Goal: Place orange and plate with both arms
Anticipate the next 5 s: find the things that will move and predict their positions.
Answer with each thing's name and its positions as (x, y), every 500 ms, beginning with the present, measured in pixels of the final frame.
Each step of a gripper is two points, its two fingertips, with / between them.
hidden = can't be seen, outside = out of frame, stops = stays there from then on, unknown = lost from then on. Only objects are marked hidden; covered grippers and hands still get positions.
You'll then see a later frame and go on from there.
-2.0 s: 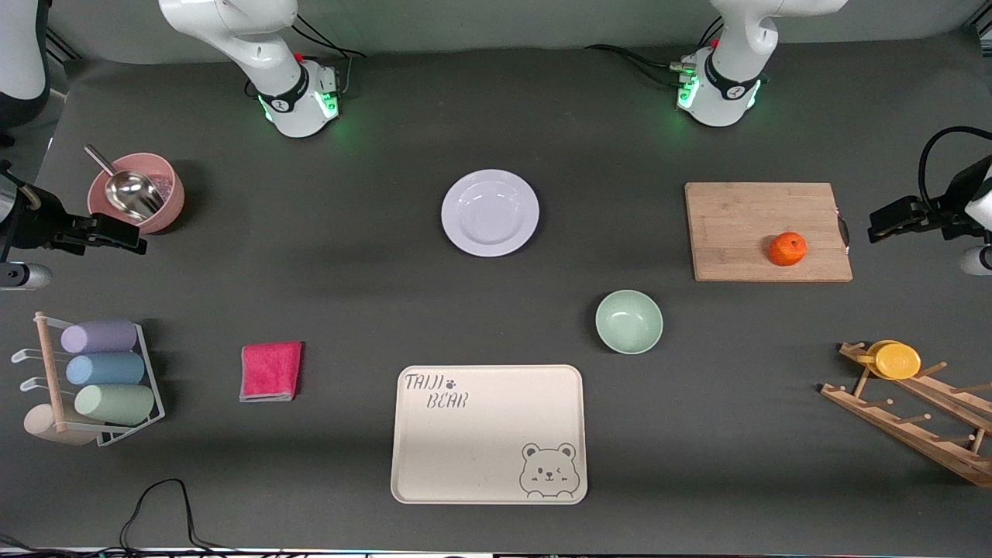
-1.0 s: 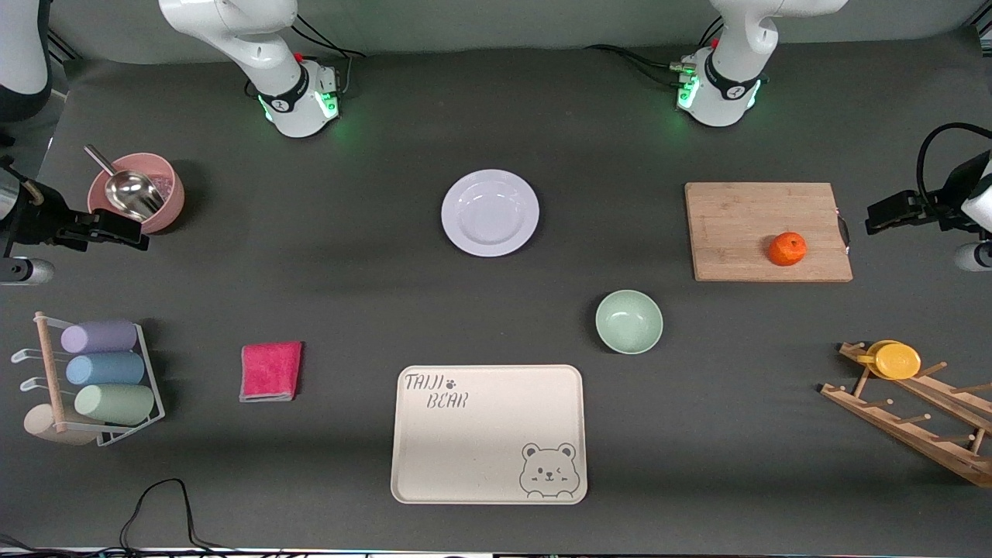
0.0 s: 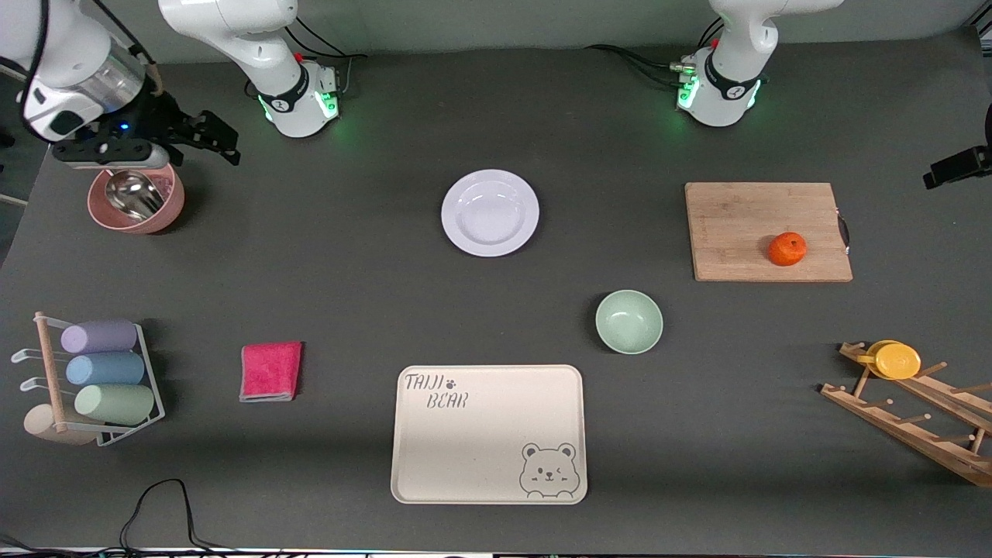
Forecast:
robot's left gripper: (929, 183)/outside (954, 130)/outside (947, 128)/outside (915, 145)/(973, 133) (817, 201)/(866, 191) (772, 235)/(815, 230) (761, 245)/(802, 242) (762, 243)/(804, 242) (767, 236)/(809, 236) (770, 240)/(812, 240) (774, 244)/(802, 243)
robot's right gripper: (182, 162)/(235, 162) (238, 152)/(284, 147) (309, 165)/(340, 150) (358, 184)/(372, 165) (385, 205)/(392, 187) (394, 211)/(400, 198) (393, 216)/(399, 203) (396, 217)/(401, 206) stops

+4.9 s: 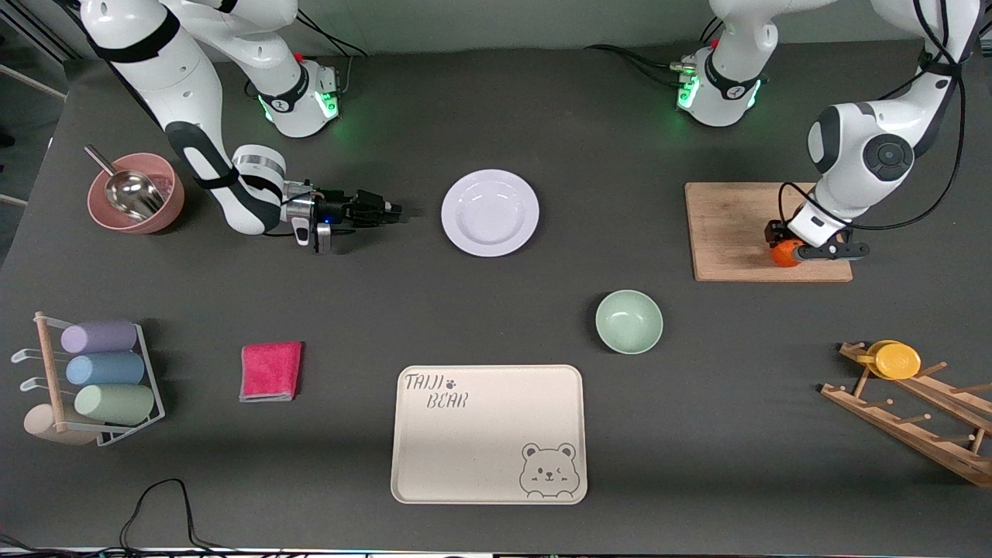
orange: (789, 251) (822, 233) (864, 188) (770, 176) (603, 169) (525, 189) (498, 215) stops
robot's left gripper: (774, 244)/(802, 243) (806, 231)/(838, 228) (849, 175)/(888, 167) (729, 167)/(765, 153) (568, 164)/(597, 148) (499, 183)/(525, 166) (477, 217)/(500, 201) (468, 214)/(492, 201) (471, 212)/(494, 201) (465, 216)/(499, 198) (497, 253)/(531, 228)

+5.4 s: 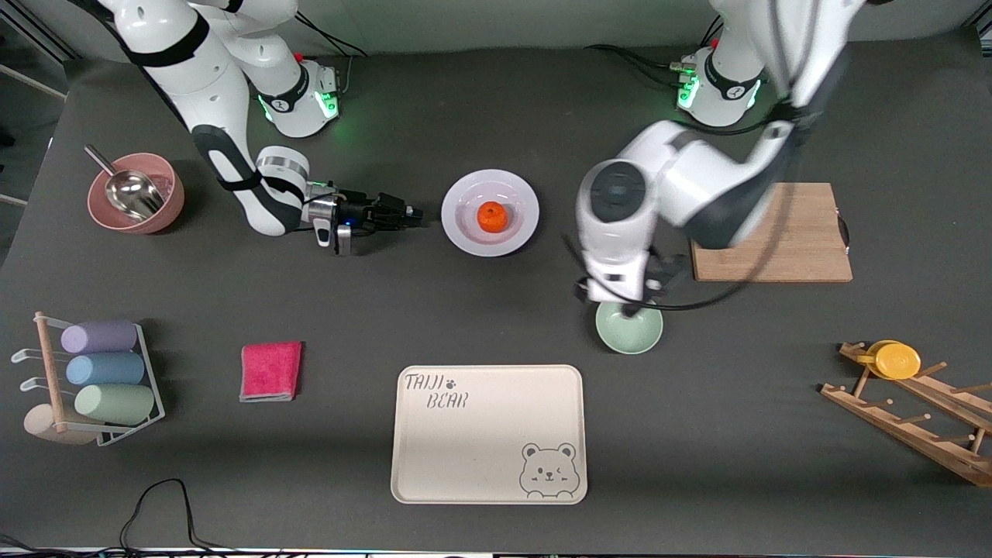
orange: (491, 217) (491, 217) (491, 217) (495, 225) (499, 228) (484, 241) (491, 336) (493, 407) (491, 434) (491, 426) (489, 426)
pale lavender plate: (490, 212) (490, 212) (490, 212) (492, 216) (494, 220) (480, 232) (487, 326) (490, 397) (488, 424) stops
robot's left gripper: (593, 292)/(629, 260) (744, 317)/(782, 279) (855, 296)/(901, 266) (888, 246)/(938, 228) (852, 231)/(906, 217) (853, 231)/(911, 220) (880, 222)/(942, 215) stops
robot's right gripper: (420, 222)/(423, 215) (447, 223)/(449, 216) (449, 228)/(452, 222) (452, 228)/(452, 227) (453, 231)/(453, 230) (428, 239)/(429, 238) (438, 332)/(438, 332) (432, 423)/(432, 422) (436, 433)/(436, 433) (440, 425)/(440, 424) (438, 425)/(440, 423)

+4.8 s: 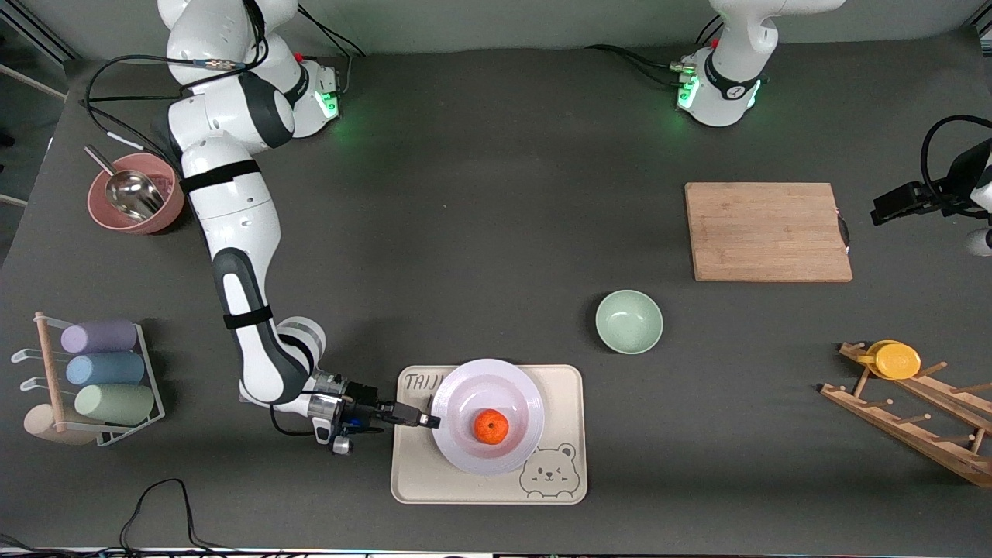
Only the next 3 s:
robot's left gripper: (877, 219)/(941, 210) (868, 229)/(934, 223) (871, 245)/(940, 239) (888, 238)/(956, 230) (880, 232)/(947, 227) (883, 233)/(950, 226) (894, 234)/(965, 226)
robot's right gripper: (439, 425)/(440, 424) (433, 421)/(437, 418) (395, 419)/(407, 416) (303, 393)/(328, 382) (149, 323)/(197, 311) (101, 267)/(154, 262) (98, 264)/(154, 262)

